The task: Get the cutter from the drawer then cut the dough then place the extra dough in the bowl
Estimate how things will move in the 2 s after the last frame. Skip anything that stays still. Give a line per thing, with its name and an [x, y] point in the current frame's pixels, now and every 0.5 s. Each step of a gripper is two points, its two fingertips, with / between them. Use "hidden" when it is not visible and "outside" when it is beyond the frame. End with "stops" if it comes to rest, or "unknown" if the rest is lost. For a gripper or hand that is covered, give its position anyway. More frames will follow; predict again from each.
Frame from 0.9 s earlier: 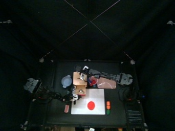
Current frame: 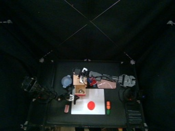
left gripper: [79, 98]/[78, 97] [73, 101]/[74, 98] stops
right gripper: [78, 77]/[79, 75] [81, 88]/[81, 86] [81, 92]/[81, 89] stops

